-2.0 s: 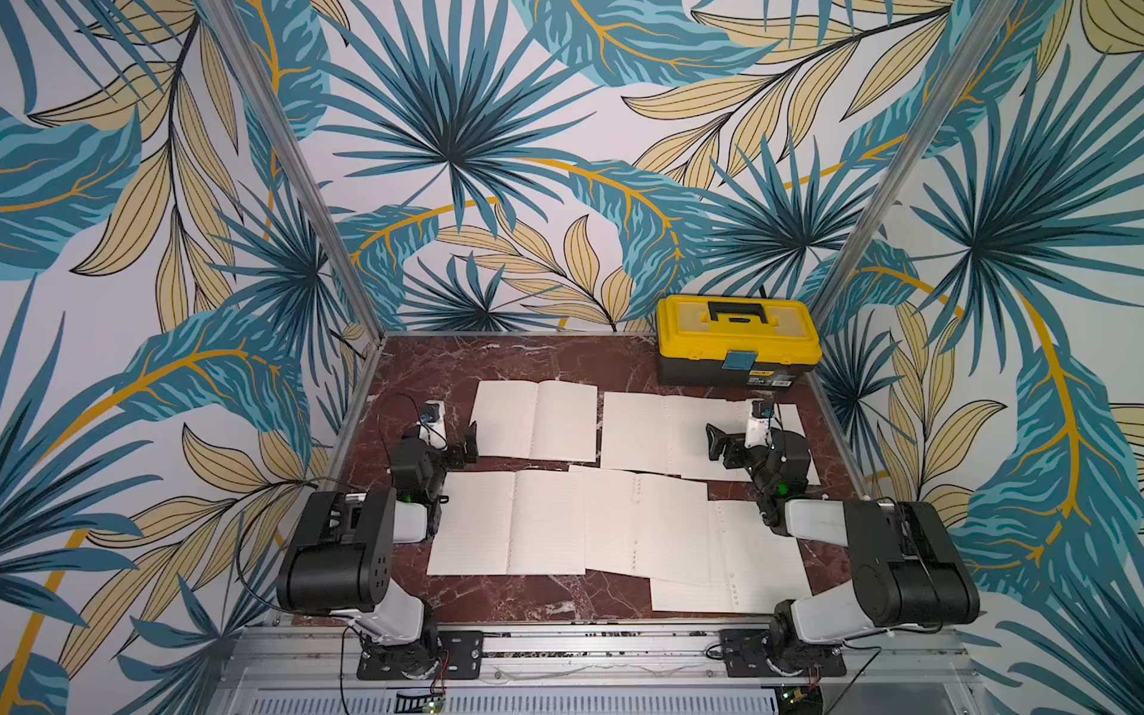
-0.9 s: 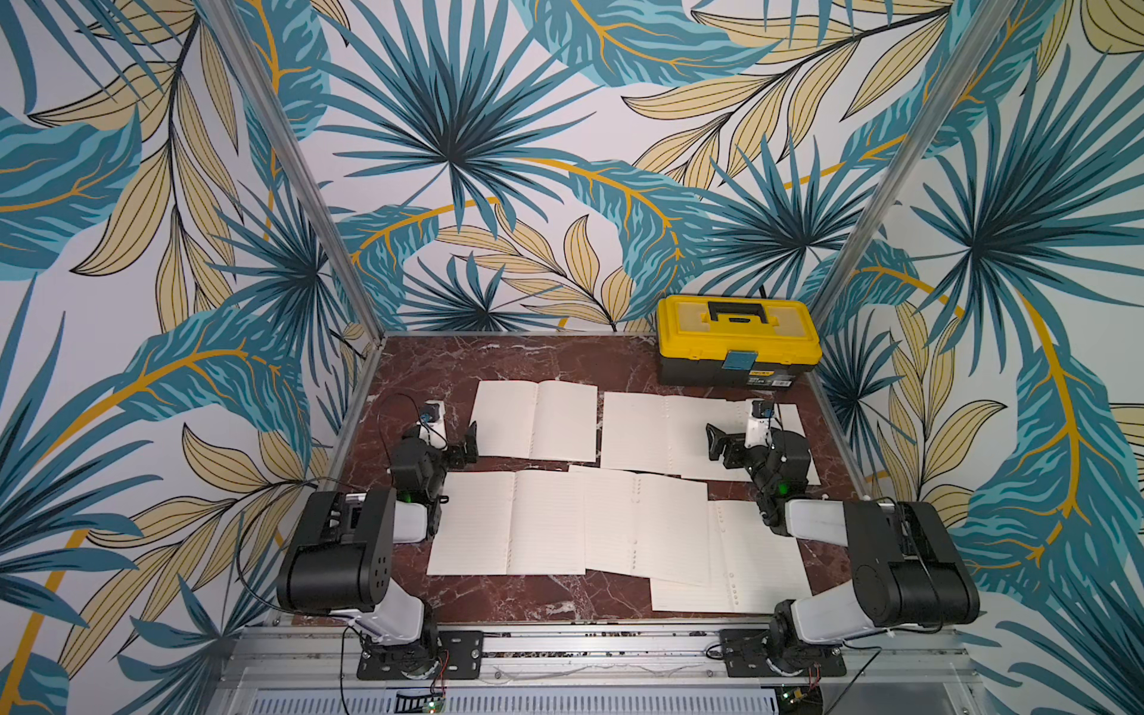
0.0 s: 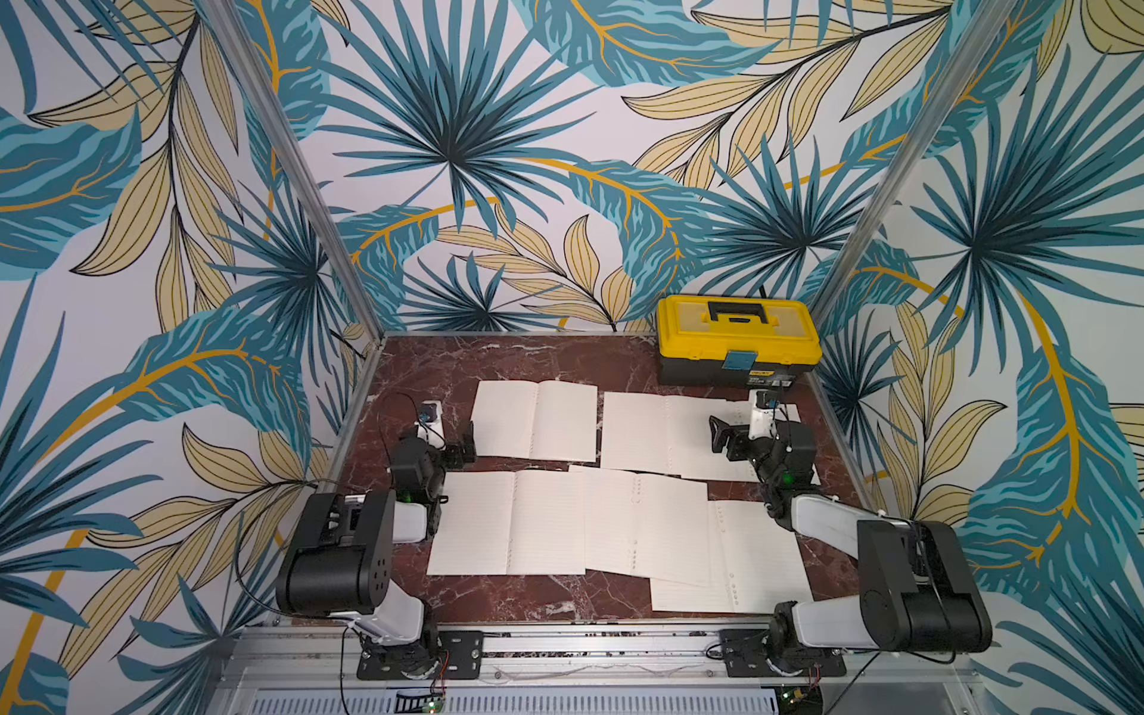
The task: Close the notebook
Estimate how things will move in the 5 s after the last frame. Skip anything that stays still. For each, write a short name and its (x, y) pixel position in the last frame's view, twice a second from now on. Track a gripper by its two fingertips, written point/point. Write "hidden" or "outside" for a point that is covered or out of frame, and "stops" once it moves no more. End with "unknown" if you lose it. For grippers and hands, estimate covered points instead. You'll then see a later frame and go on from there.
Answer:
robot's left gripper: (427, 424)/(470, 424) (411, 396)/(457, 392) (401, 364)/(448, 352) (412, 380)/(458, 368) (439, 392)/(480, 381) (443, 405)/(483, 393) (441, 408)/(480, 395) (444, 414)/(482, 401) (445, 417)/(483, 404) stops
robot's right gripper: (712, 418)/(752, 416) (736, 388)/(781, 394) (736, 377)/(781, 391) (701, 360)/(745, 372) (604, 379)/(645, 379) (558, 401)/(596, 396) (542, 410)/(557, 408) (529, 426)/(536, 425) (524, 419)/(529, 418) (529, 422)/(533, 422) (537, 416)/(541, 416)

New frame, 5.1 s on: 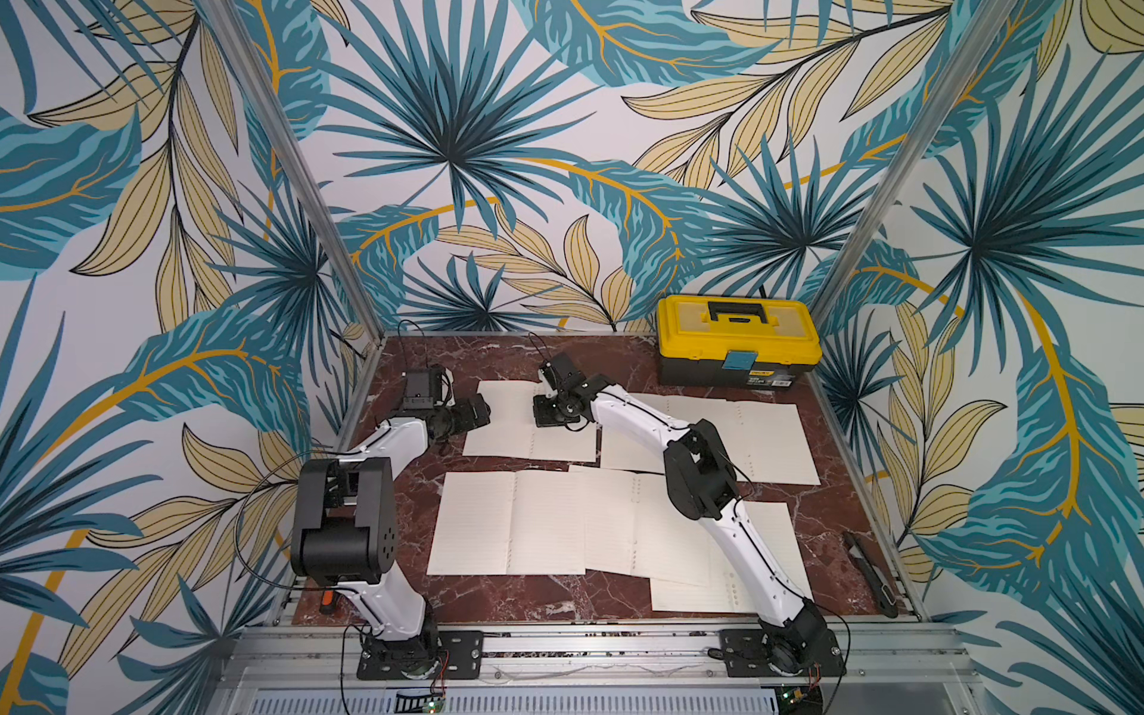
robot's left gripper: (451, 423)/(487, 409) (456, 426)/(491, 412) (460, 421)/(493, 406) (464, 423)/(497, 408) (474, 423)/(506, 409) (491, 419)/(519, 404) (505, 410)/(528, 394) (513, 402)/(533, 388) (519, 396)/(538, 382) (531, 387)/(549, 377) (509, 395)/(535, 382)
robot's right gripper: (538, 416)/(541, 416) (541, 420)/(543, 420) (541, 420)/(543, 420) (542, 421)/(543, 421) (542, 422)/(543, 422) (543, 422)/(544, 422) (544, 424)/(545, 424) (545, 426)/(546, 426) (553, 429)/(554, 430) (593, 405)/(593, 405) (593, 402)/(594, 402)

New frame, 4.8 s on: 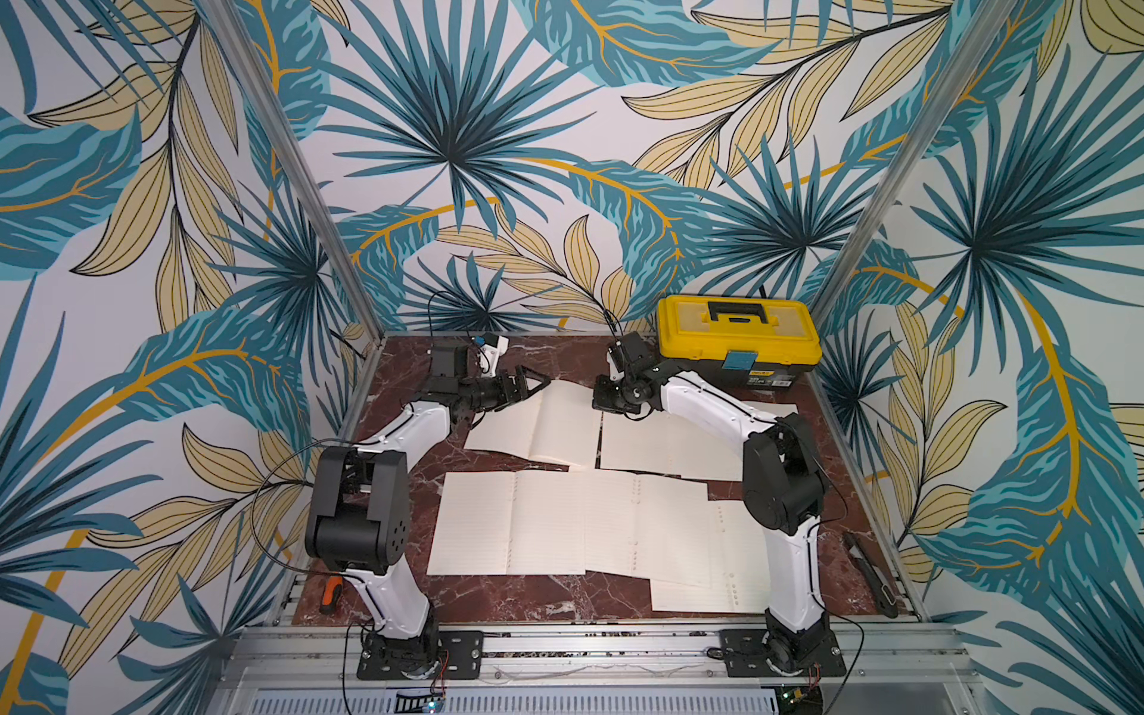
yellow-covered notebook: (542, 424) (538, 422) (538, 422) (538, 422) (538, 422) (538, 421) (538, 420) (538, 418) (542, 414) (561, 417) (568, 420)
robot's left gripper: (526, 390)/(548, 379) (487, 401)/(515, 386) (483, 408)/(511, 393) (479, 412)/(509, 396) (478, 418)/(507, 402) (468, 418)/(497, 401) (474, 418)/(501, 401) (484, 414)/(507, 397) (496, 400)/(517, 385) (520, 394)/(539, 382) (542, 393)/(562, 383)
robot's right gripper: (597, 401)/(598, 401) (569, 406)/(570, 406) (534, 416)/(535, 417) (538, 417)/(539, 417) (548, 424)/(549, 424) (549, 424)/(549, 424) (549, 424)/(549, 424) (548, 424)/(549, 424) (548, 424)/(549, 424) (553, 428)/(554, 428) (588, 401)/(589, 401)

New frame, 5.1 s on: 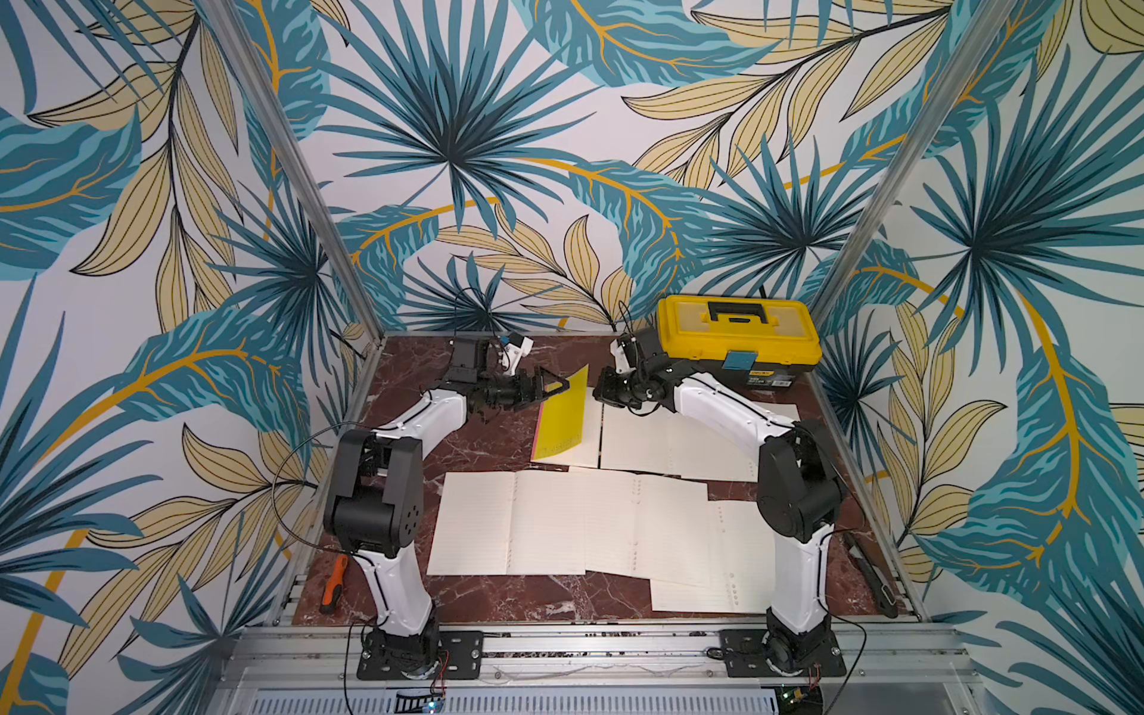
robot's left gripper: (548, 394)/(567, 384) (557, 403)/(579, 394) (552, 412)/(576, 404) (531, 400)/(563, 395) (524, 409)/(561, 405) (526, 427)/(559, 426) (532, 430)/(558, 429) (533, 431)/(557, 430) (533, 433)/(555, 432) (534, 434)/(555, 433) (524, 430)/(541, 428)
robot's right gripper: (594, 393)/(594, 393) (592, 402)/(593, 402) (589, 426)/(590, 427) (591, 427)/(592, 427) (591, 427)/(592, 427) (591, 427)/(592, 428) (590, 428)/(594, 429) (591, 428)/(598, 429) (595, 435)/(600, 436) (594, 439)/(598, 439) (580, 436)/(583, 437)

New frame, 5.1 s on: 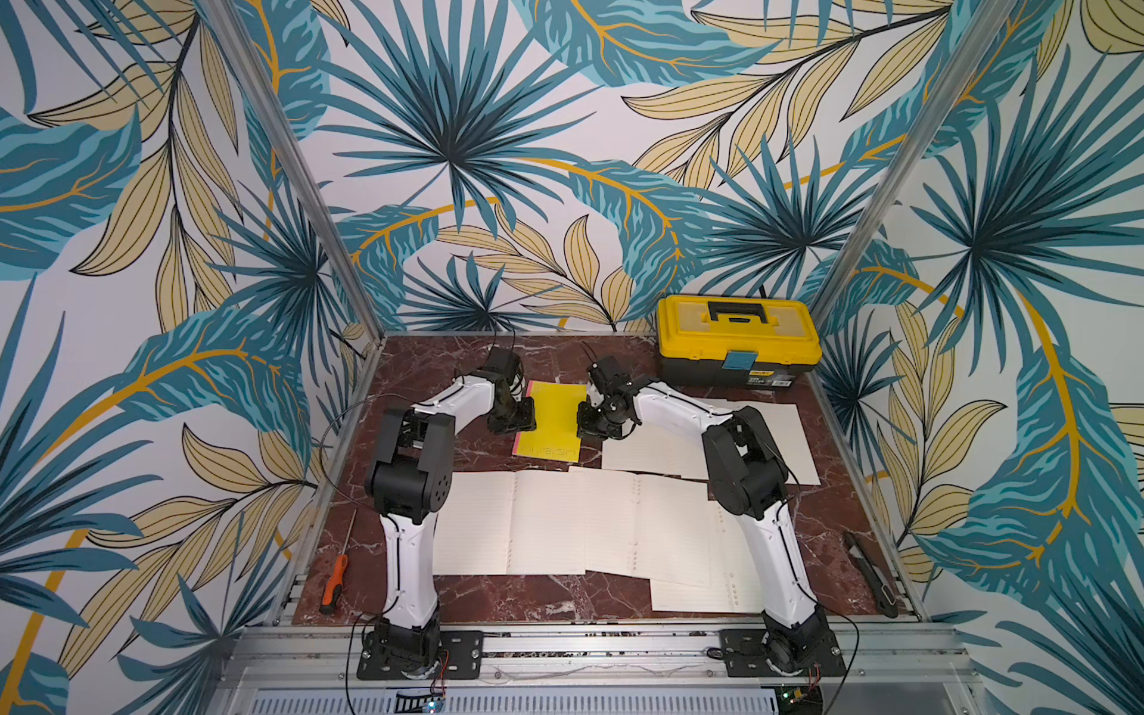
yellow-covered notebook: (551, 422) (536, 418) (521, 414) (506, 409) (495, 408) (497, 413) (497, 413) (497, 413) (497, 413) (494, 412) (481, 400)
robot's left gripper: (521, 429)/(537, 427) (513, 430)/(527, 426) (499, 427)/(514, 423) (476, 419)/(491, 415) (464, 419)/(480, 414) (461, 399)/(479, 394) (509, 401)/(531, 399) (514, 413)/(537, 416) (507, 424)/(529, 428) (503, 424)/(523, 428) (485, 415)/(505, 418)
robot's right gripper: (577, 434)/(580, 435) (569, 430)/(572, 430) (554, 427)/(557, 428) (528, 419)/(532, 421) (505, 418)/(511, 421) (524, 404)/(536, 406) (583, 410)/(595, 414) (603, 408)/(615, 413) stops

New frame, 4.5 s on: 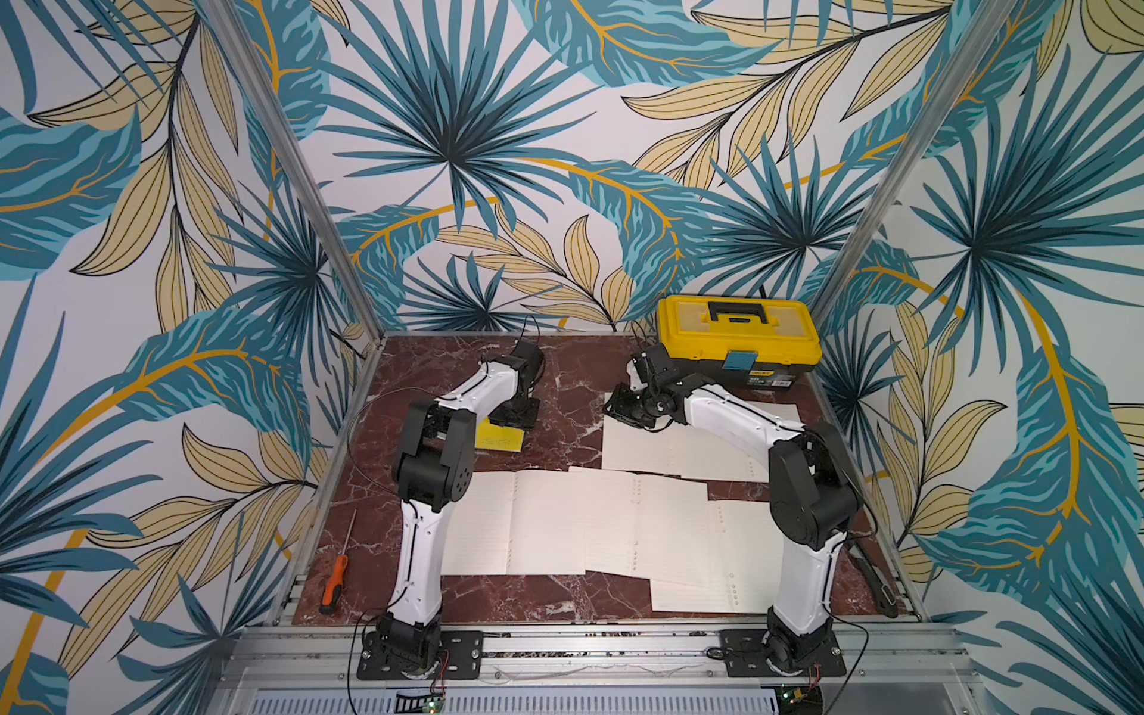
yellow-covered notebook: (495, 413) (482, 401) (468, 389) (459, 382) (448, 381) stops
robot's left gripper: (504, 425)/(524, 428) (485, 416)/(506, 418) (475, 402)/(494, 404) (467, 394)/(487, 395) (457, 394)/(476, 394) (452, 394)/(474, 393) (448, 397)/(476, 396) (458, 390)/(489, 389) (491, 414)/(522, 411) (541, 414)/(570, 411) (565, 422)/(594, 418)
robot's right gripper: (604, 409)/(615, 414) (605, 408)/(616, 413) (606, 410)/(617, 414) (607, 409)/(618, 414) (607, 410)/(618, 415) (607, 410)/(618, 415) (607, 410)/(618, 415) (611, 417)/(622, 421) (639, 431)/(650, 435) (701, 426)/(718, 434) (690, 439)/(704, 444)

